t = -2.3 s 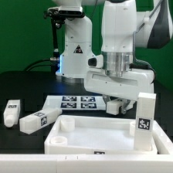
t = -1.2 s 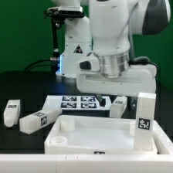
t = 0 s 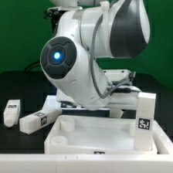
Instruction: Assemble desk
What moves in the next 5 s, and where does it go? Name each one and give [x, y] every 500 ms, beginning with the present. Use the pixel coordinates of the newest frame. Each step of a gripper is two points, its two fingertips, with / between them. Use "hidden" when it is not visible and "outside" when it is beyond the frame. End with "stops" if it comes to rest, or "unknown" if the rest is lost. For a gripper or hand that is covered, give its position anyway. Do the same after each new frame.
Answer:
white desk leg: [118, 106] [118, 106] [117, 106] [104, 91] [97, 92] [91, 78] [77, 82] [60, 91] [49, 96] [52, 100] [55, 104]
gripper: [100, 108]/[123, 109] [104, 109]/[124, 113] [108, 110]/[118, 112] [90, 85]/[100, 85] [86, 88]/[97, 87] [79, 62]/[92, 59] [57, 60]/[72, 59] [52, 65]/[67, 66] [40, 72]/[55, 72] [50, 82]/[65, 82] [52, 83]/[66, 84]

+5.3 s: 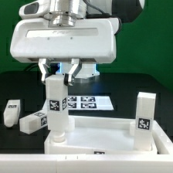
white desk leg: [57, 106] [58, 111] [58, 113] [58, 113] [61, 113] [64, 114] [64, 114] [65, 115] [67, 116] stops
white desk leg: [145, 122] [144, 122] [143, 118] [143, 118] [146, 118] [148, 118] [149, 119] [149, 118] [148, 115] stops
gripper: [49, 83]/[64, 84] [51, 89]/[65, 90] [51, 90]/[65, 91] [39, 92]/[72, 94] [51, 99]/[82, 98] [48, 97]/[78, 97] [55, 97]/[66, 98] [61, 99]/[60, 103] [58, 96]/[72, 99] [55, 95]/[86, 96] [46, 103]/[81, 98]

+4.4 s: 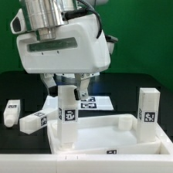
white desk leg: [68, 116] [68, 116] [65, 117] [62, 118] [67, 118] [71, 119] [69, 119] [67, 118] [68, 119] stops
gripper: [55, 96]/[80, 98] [46, 103]/[81, 98] [53, 102]/[74, 100] [61, 101]/[72, 103] [69, 102]/[71, 107] [57, 99]/[82, 103] [49, 103]/[84, 102] [58, 102]/[74, 103] [66, 102]/[72, 106] [66, 102]/[69, 107] [54, 102]/[80, 106]

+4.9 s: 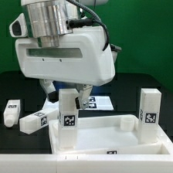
gripper: [56, 102]/[78, 107] [45, 105]/[81, 103] [54, 105]/[71, 105] [59, 105]/[65, 108] [58, 104]/[60, 109] [52, 103]/[78, 107] [48, 104]/[85, 102] [59, 104]/[76, 104] [63, 103]/[69, 107] [65, 103]/[65, 107] [67, 102]/[65, 109]

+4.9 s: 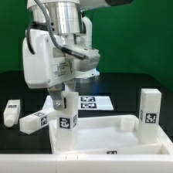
white square desk top: [103, 137] [103, 137] [103, 137] [103, 137] [103, 137] [103, 137] [103, 137] [103, 137] [105, 139] [106, 140] [106, 140]
white desk leg: [149, 116] [149, 116] [149, 116] [149, 116] [149, 116] [149, 116] [149, 116] [150, 117] [152, 120] [153, 122] [153, 123]
gripper: [68, 103]/[62, 108] [63, 103]/[79, 109] [51, 104]/[80, 107] [58, 103]/[67, 106] [68, 103]/[64, 107] [66, 102]/[75, 108] [60, 102]/[82, 108] [57, 104]/[79, 106] [65, 102]/[69, 106] [68, 103]/[66, 107] [70, 102]/[64, 109]

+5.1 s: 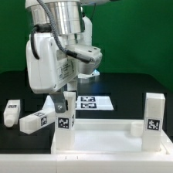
white desk leg: [65, 122] [65, 122] [65, 122] [65, 122] [65, 121] [62, 119] [60, 118] [67, 113] [81, 108] [106, 95] [137, 72]
white square desk top: [106, 140] [106, 140] [106, 140] [106, 140] [105, 140] [103, 139] [102, 138] [107, 132] [117, 125] [122, 119] [129, 109]
white desk leg: [153, 123] [153, 123] [153, 123] [153, 123] [152, 123] [149, 122] [146, 122] [154, 114] [166, 103] [166, 98] [164, 91]
gripper: [71, 101]/[63, 110] [82, 82]/[75, 89] [96, 86]/[93, 93] [105, 98]/[103, 108] [104, 111]/[103, 122] [104, 121]/[103, 132] [104, 125]/[104, 127] [105, 119]/[105, 120] [109, 110]/[109, 111] [104, 100]/[105, 101] [99, 101]/[101, 101]

